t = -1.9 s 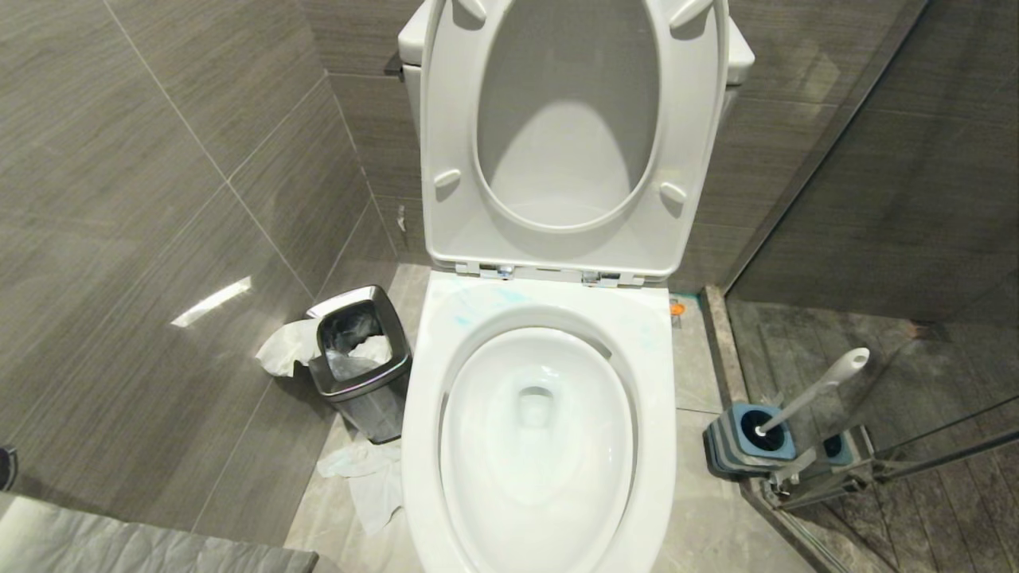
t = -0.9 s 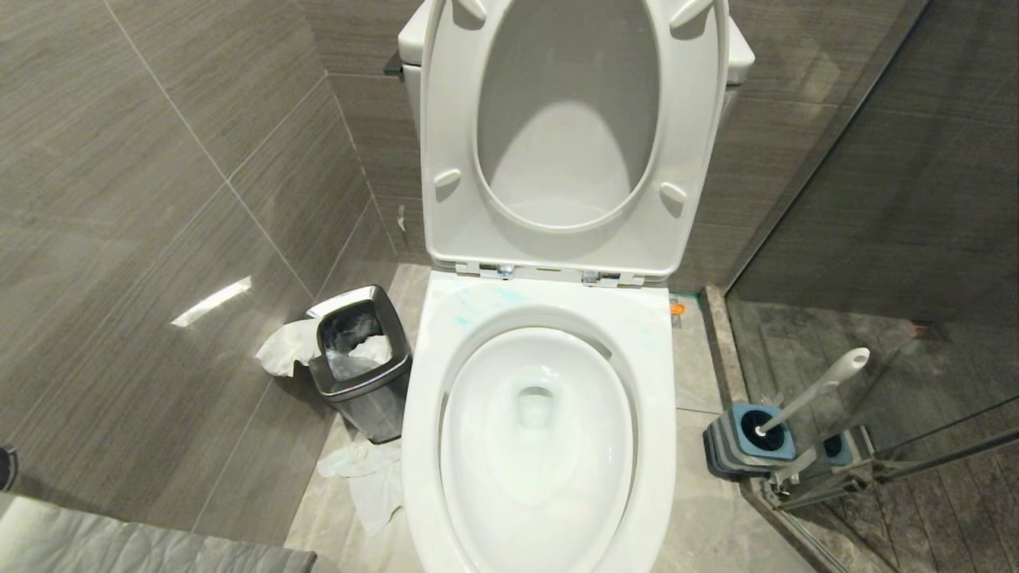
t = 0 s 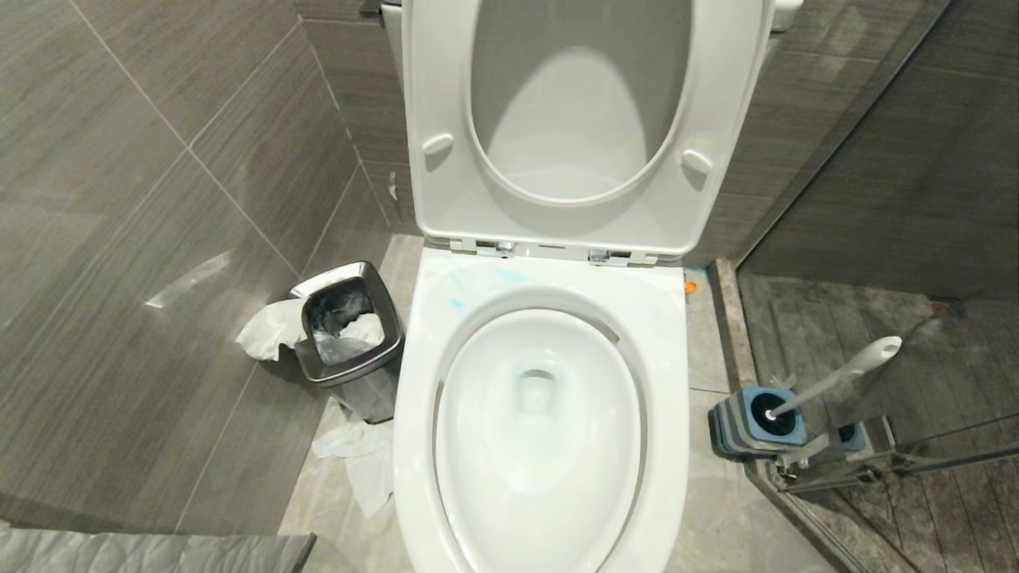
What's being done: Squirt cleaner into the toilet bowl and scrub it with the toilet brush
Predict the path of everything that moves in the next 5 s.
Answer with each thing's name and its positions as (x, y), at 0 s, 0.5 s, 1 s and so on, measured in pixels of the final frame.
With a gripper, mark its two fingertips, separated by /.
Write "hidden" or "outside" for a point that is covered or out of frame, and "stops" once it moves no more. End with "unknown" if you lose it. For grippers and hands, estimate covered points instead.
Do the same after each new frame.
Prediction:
white cleaner bottle with orange cap: (661, 309) (676, 285) (693, 264) hidden hidden hidden hidden hidden hidden hidden hidden
robot's right gripper: outside outside outside outside outside outside (1011, 540)/(1013, 540) (892, 396)/(893, 396) (845, 369)/(846, 369) (801, 394)/(802, 394) (782, 393)/(814, 386)

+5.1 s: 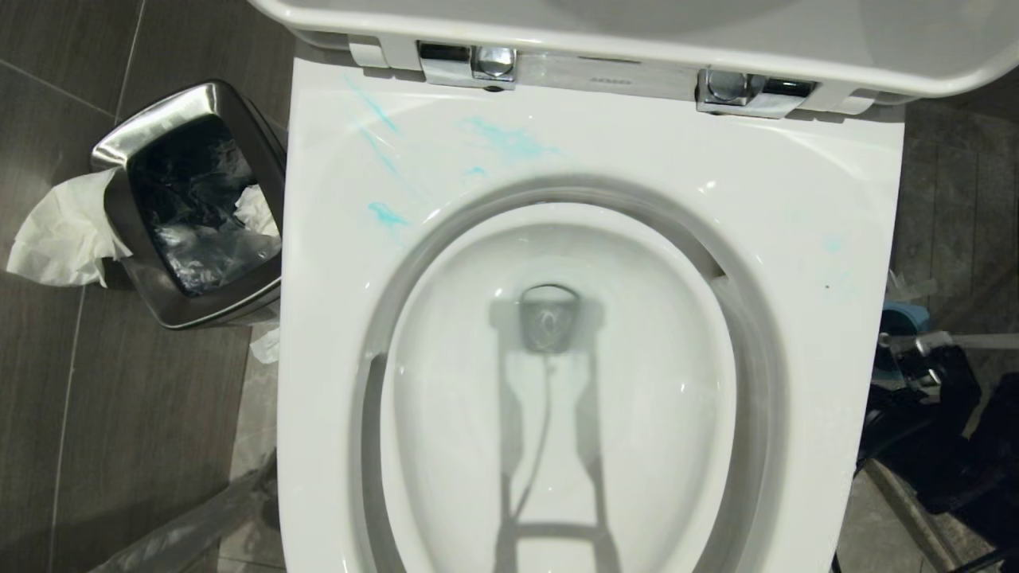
robot's right gripper: (777, 385)/(816, 378) (768, 373)/(827, 362) (756, 327)/(821, 316) (739, 301)/(803, 292) (727, 258)/(789, 249) (715, 212)/(779, 202) (713, 197)/(779, 186) (708, 196)/(773, 179) (709, 187)/(774, 170) (707, 177)/(772, 161) (697, 177)/(760, 162)

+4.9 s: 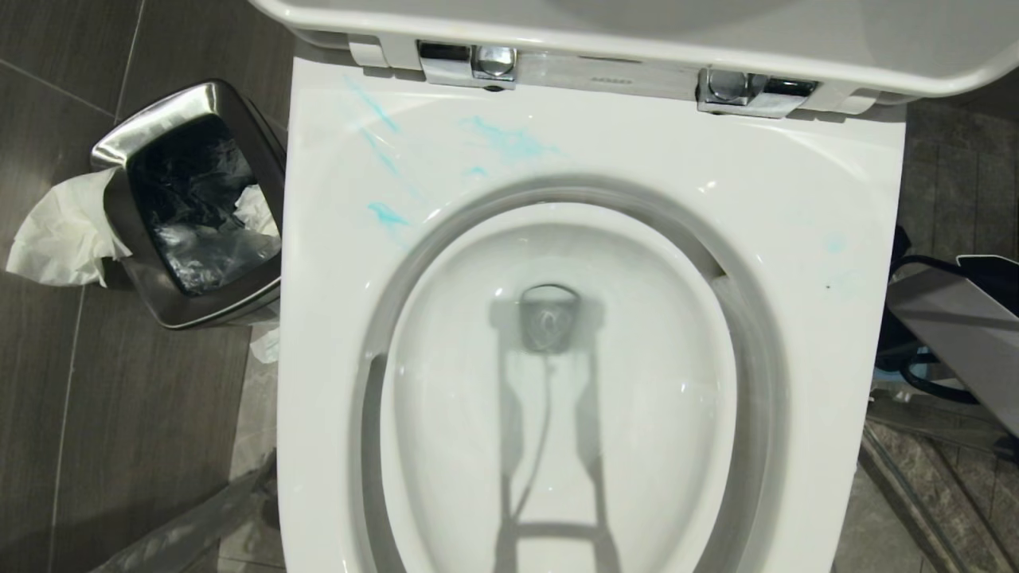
robot's right gripper: (700, 177)/(763, 162) (698, 166)/(762, 151) (693, 172)/(756, 157) (692, 168)/(755, 152) (693, 165)/(751, 150) (708, 171)/(740, 164) (724, 174)/(758, 169) (754, 140)/(791, 136) (810, 99)/(853, 95) (907, 101)/(958, 100) (999, 76)/outside

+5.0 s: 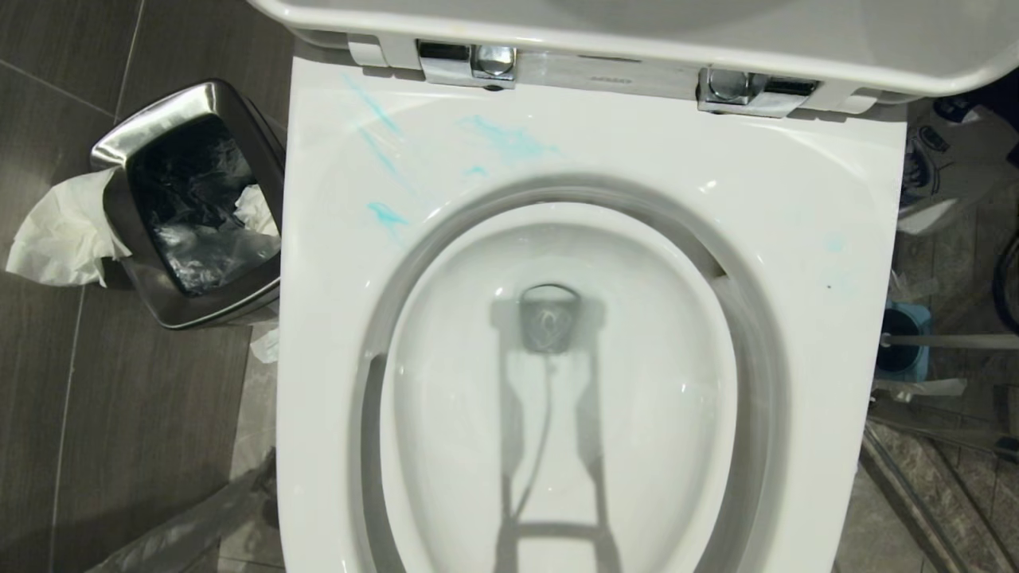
white cleaner bottle with orange cap: (943, 124) (1007, 164) hidden hidden (1015, 287) (1010, 306) (1002, 323) (998, 323) (998, 316) (988, 256) (946, 183)
robot's right gripper: (999, 76)/outside outside outside outside outside outside outside outside outside outside (950, 143)/(1011, 135)

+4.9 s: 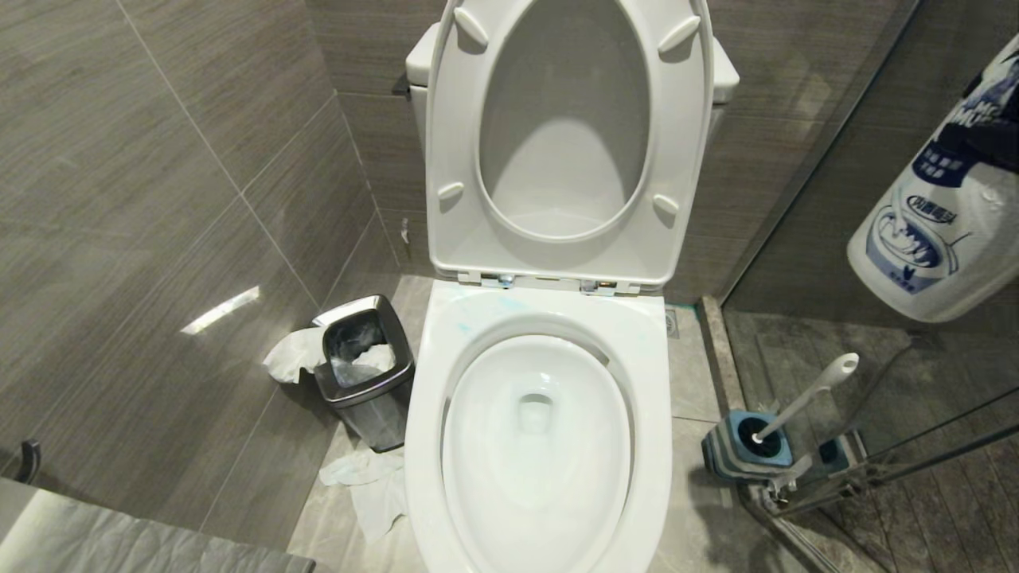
white cleaner bottle with orange cap: (958, 178) (862, 213) (766, 239) (698, 253) (667, 262) (682, 261) (701, 255) (709, 249) (697, 249) (669, 251) (651, 256)
robot's right gripper: (979, 128)/outside (822, 234)/(885, 211) (731, 250)/(782, 222) (679, 266)/(708, 226) (656, 265)/(671, 222) (672, 273)/(677, 230) (687, 274)/(682, 232) (698, 270)/(685, 229) (688, 270)/(675, 229) (651, 271)/(639, 230) (641, 276)/(630, 235)

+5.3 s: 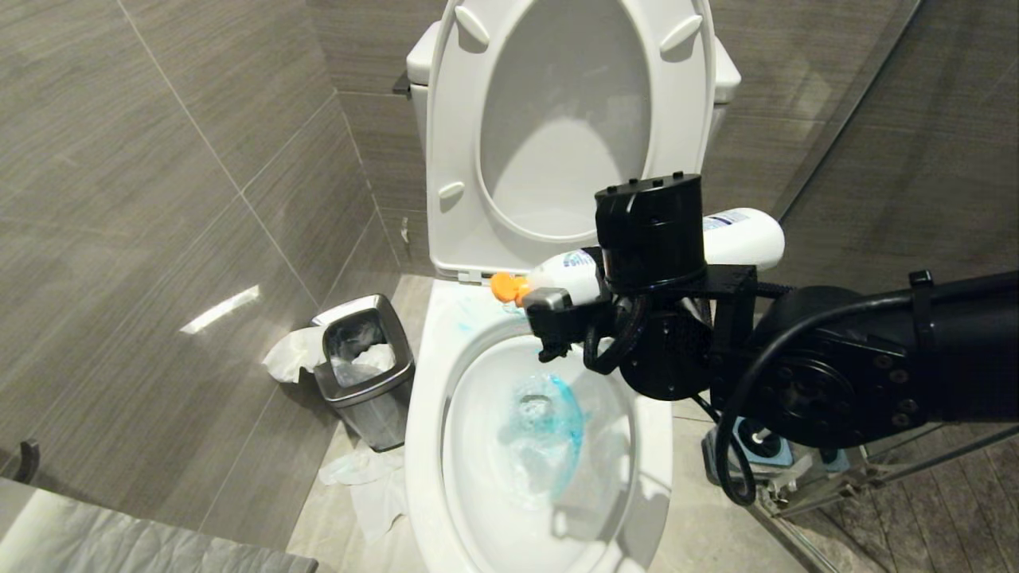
white cleaner bottle with orange cap: (645, 261) (633, 267) (652, 233) (673, 196) (691, 154) (711, 102) (814, 101) (894, 150) (880, 197) (840, 230) (799, 239)
robot's right gripper: (638, 277)/(632, 236) (623, 281)/(629, 240) (606, 253)/(627, 216) (634, 223)/(657, 183) (670, 169)/(699, 120) (675, 128)/(719, 90) (787, 85)/(843, 76) (856, 159)/(911, 151) (853, 204)/(901, 202) (813, 222)/(855, 221) (747, 247)/(780, 246)

